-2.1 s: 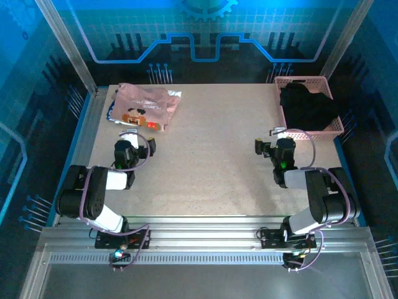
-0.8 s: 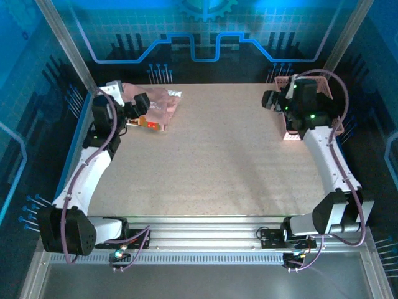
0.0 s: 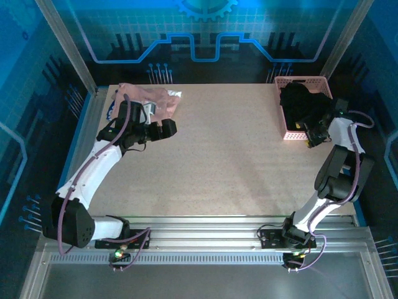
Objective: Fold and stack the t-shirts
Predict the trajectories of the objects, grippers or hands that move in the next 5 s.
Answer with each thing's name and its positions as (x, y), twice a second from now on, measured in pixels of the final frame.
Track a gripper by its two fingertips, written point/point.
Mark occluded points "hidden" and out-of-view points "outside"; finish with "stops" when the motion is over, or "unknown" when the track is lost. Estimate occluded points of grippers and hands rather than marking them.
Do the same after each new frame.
black t-shirt: (307, 108) (307, 108) (307, 108) (306, 108) (294, 111) (231, 130) (228, 132) (227, 131) (213, 104) (205, 106) (216, 134)
pink plastic basket: (308, 107) (308, 107) (308, 107) (307, 107) (294, 112) (231, 132) (229, 133) (227, 135) (236, 131) (264, 117) (290, 105)
robot's left gripper: (156, 133)/(174, 128) (157, 135)/(176, 129) (168, 128)/(185, 124) (170, 128)/(188, 123) (173, 126)/(191, 121) (225, 120)/(243, 122) (208, 142)/(228, 147) (217, 139)/(227, 141) (218, 95)/(219, 95) (195, 56)/(197, 56) (232, 99)/(233, 99)
robot's right gripper: (298, 127)/(304, 140) (297, 133)/(302, 142) (297, 130)/(302, 141) (299, 128)/(303, 139) (298, 134)/(298, 136) (260, 153)/(262, 154) (259, 156)/(260, 156) (255, 157)/(257, 158) (255, 157)/(256, 159) (276, 141)/(277, 142) (294, 134)/(294, 136)

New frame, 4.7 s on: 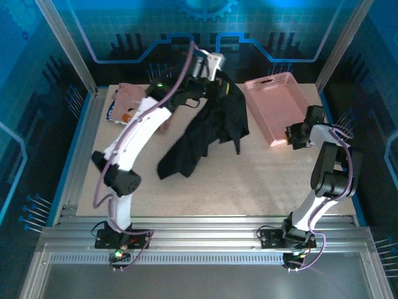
black t-shirt: (208, 128) (223, 140) (223, 144) (223, 147) (223, 147) (223, 147) (223, 147) (223, 147) (223, 147) (223, 145) (213, 132)
pink plastic basket: (280, 108) (298, 102) stops
stack of folded shirts with pink printed top: (143, 107) (143, 107) (143, 107) (143, 107) (141, 106) (129, 102) stops
robot's left gripper: (224, 86)/(225, 86) (230, 116)/(238, 117) (186, 105)/(205, 102) (175, 121)/(188, 115) (170, 114)/(182, 109) (151, 108)/(164, 100) (170, 97)/(184, 89) (181, 157)/(194, 151) (185, 170)/(197, 164) (194, 167)/(194, 167) (172, 109)/(172, 109)
robot's right gripper: (286, 138)/(286, 139) (297, 129)/(297, 131) (295, 123)/(297, 137) (266, 108)/(277, 125) (254, 130)/(269, 144) (250, 145)/(267, 158) (245, 162)/(263, 169) (242, 172)/(255, 177) (244, 171)/(254, 175) (251, 168)/(251, 168) (258, 130)/(259, 131)

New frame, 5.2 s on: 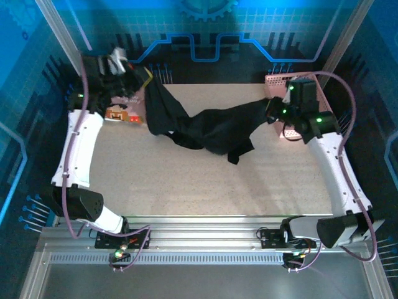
black t-shirt: (207, 124) (206, 102) (201, 85) (197, 68) (205, 102) (213, 129) (211, 127) (209, 129) stops
robot's left gripper: (151, 75)/(151, 75) (109, 28)/(109, 28) (111, 15)/(111, 15) outside (131, 72)/(131, 72) (143, 113)/(143, 113) (140, 114)/(140, 114) (140, 105)/(140, 105) (147, 103)/(147, 103) (150, 129)/(150, 129) (150, 136)/(150, 136)
robot's right gripper: (271, 107)/(271, 107) (305, 74)/(305, 74) (286, 65)/(286, 66) (280, 27)/(280, 28) (275, 104)/(275, 105) (264, 99)/(264, 99) (260, 109)/(260, 109) (266, 115)/(267, 116) (246, 88)/(253, 97) (252, 135)/(264, 143) (256, 155)/(263, 163)

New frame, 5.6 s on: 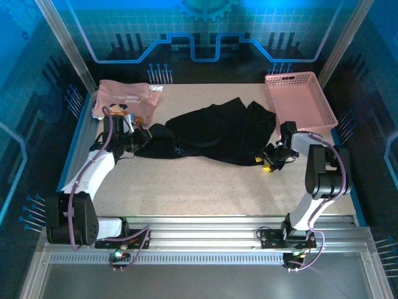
black t-shirt: (210, 133) (209, 132) (207, 129) (213, 123) (211, 113) (197, 97) (201, 81) (204, 65) (207, 73) (211, 121) (211, 123)
robot's left gripper: (150, 136)/(150, 136) (143, 134)/(143, 133) (133, 109)/(133, 109) (114, 69)/(114, 69) (101, 44)/(101, 44) (76, 7)/(76, 7) (147, 16)/(147, 16) (127, 7)/(127, 7) (129, 34)/(129, 34) (137, 169)/(143, 159) (120, 158)/(131, 142)
robot's right gripper: (257, 160)/(263, 167) (263, 146)/(263, 146) (286, 117)/(287, 117) (305, 84)/(305, 84) (318, 59)/(318, 59) (332, 33)/(332, 33) (290, 30)/(290, 30) (291, 22)/(291, 23) (300, 55)/(300, 55) (269, 162)/(274, 173) (281, 147)/(289, 160)

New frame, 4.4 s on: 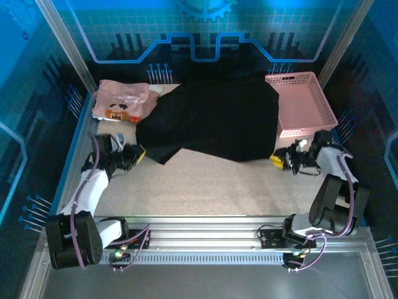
black t-shirt: (211, 120) (211, 123) (211, 123) (211, 123) (209, 126) (208, 135) (210, 145) (211, 149) (212, 149) (214, 136) (215, 135)
robot's left gripper: (143, 152)/(144, 150) (116, 159)/(128, 142) (139, 169)/(149, 157) (148, 169)/(152, 164) (132, 161)/(132, 161) (126, 166)/(127, 165) (130, 170)/(130, 170) (133, 179)/(133, 178) (138, 175)/(139, 175) (139, 139)/(139, 139) (145, 126)/(145, 126)
robot's right gripper: (271, 156)/(272, 160) (282, 150)/(289, 163) (268, 165)/(276, 176) (268, 161)/(274, 169) (273, 160)/(273, 160) (278, 170)/(278, 170) (280, 184)/(281, 185) (281, 187)/(282, 188) (281, 188)/(282, 188) (286, 170)/(286, 171) (285, 161)/(286, 162)

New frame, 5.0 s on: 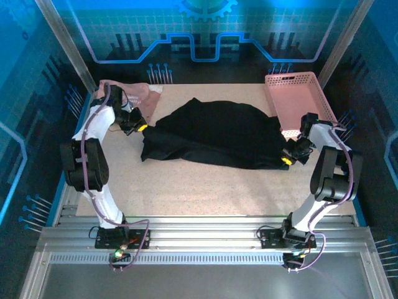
black t-shirt: (215, 135) (216, 134) (216, 133) (216, 133) (215, 133) (214, 136) (214, 142) (215, 148) (215, 153) stops
robot's left gripper: (145, 126)/(145, 126) (151, 120)/(151, 120) (147, 118)/(159, 107) (145, 149)/(153, 139) (151, 148)/(155, 143) (138, 150)/(138, 150) (137, 178)/(137, 178) (133, 171)/(143, 162) (154, 178)/(162, 171) (160, 179)/(163, 176) (165, 161)/(165, 161)
robot's right gripper: (285, 161)/(286, 162) (285, 154)/(285, 154) (280, 142)/(292, 151) (276, 161)/(287, 171) (276, 163)/(283, 170) (282, 164)/(282, 165) (282, 188)/(282, 188) (278, 175)/(291, 186) (265, 162)/(281, 172) (263, 162)/(279, 172) (263, 164)/(278, 174)

